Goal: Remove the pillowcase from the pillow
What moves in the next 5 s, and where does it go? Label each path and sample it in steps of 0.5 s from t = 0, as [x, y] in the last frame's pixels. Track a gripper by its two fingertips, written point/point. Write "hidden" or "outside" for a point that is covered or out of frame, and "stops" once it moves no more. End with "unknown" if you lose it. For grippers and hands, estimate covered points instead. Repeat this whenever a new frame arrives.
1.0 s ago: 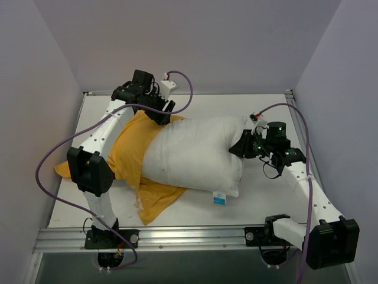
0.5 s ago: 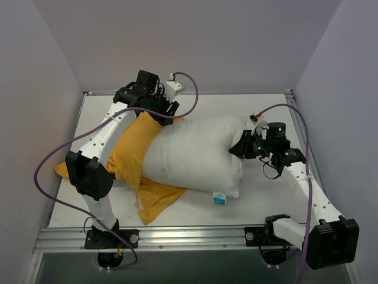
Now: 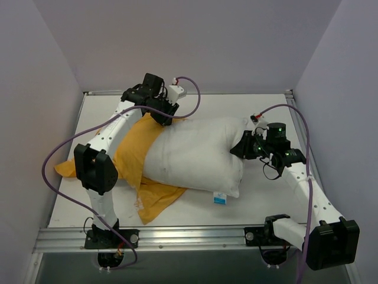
white pillow: [187, 154] [193, 147] [197, 148] [196, 154] [195, 156] [192, 153] [198, 160] [191, 151] [175, 138] stops
orange pillowcase: [130, 164] [130, 149] [130, 149] [130, 156] [131, 157] [130, 159] [131, 156] [126, 160] [113, 160] [115, 156] [114, 155]
robot's left gripper: [167, 120]/[171, 124] [154, 104]/[154, 104] [139, 111]/[139, 111] [140, 117]/[140, 117] [144, 116]/[144, 116] [143, 116]/[143, 116] [133, 117]/[133, 117] [129, 121]/[129, 121] [107, 121]/[107, 121] [135, 105]/[141, 108] [128, 101]/[143, 109]
robot's right gripper: [231, 151]/[234, 151] [245, 145]/[248, 146] [252, 147]/[255, 148] [248, 136]/[267, 138] [182, 121]/[199, 111] [167, 138]/[175, 133] [188, 131]/[190, 130] [231, 132]/[232, 131] [221, 136]/[230, 134] [184, 149]/[195, 127] [174, 156]/[177, 135]

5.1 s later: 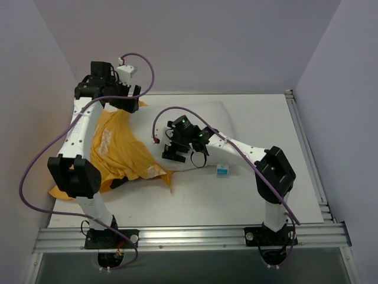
white pillow: [175, 137] [177, 137] [196, 148] [209, 157] [210, 157] [211, 157] [217, 148] [225, 149] [227, 155] [237, 146] [260, 136]
orange pillowcase: [114, 154] [117, 159] [140, 136] [155, 126] [153, 122] [153, 122] [157, 121] [148, 123] [124, 129] [126, 128] [128, 127]
robot's left gripper: [122, 101]/[138, 108] [103, 150]/[120, 155] [128, 127]/[134, 131] [130, 107]/[146, 116] [150, 157]/[161, 170] [160, 158]/[165, 163] [150, 147]/[150, 147] [125, 122]/[125, 122] [85, 118]/[85, 118] [97, 119]/[97, 119] [91, 125]/[91, 125]
robot's right gripper: [175, 156]/[178, 135] [177, 152]/[179, 148] [189, 157]/[191, 155] [191, 158]/[193, 157] [192, 156]/[194, 156] [194, 155]/[196, 155] [215, 146]/[218, 145] [239, 136]/[241, 136] [258, 142]/[260, 142] [262, 140]/[264, 140] [285, 132]/[287, 133]

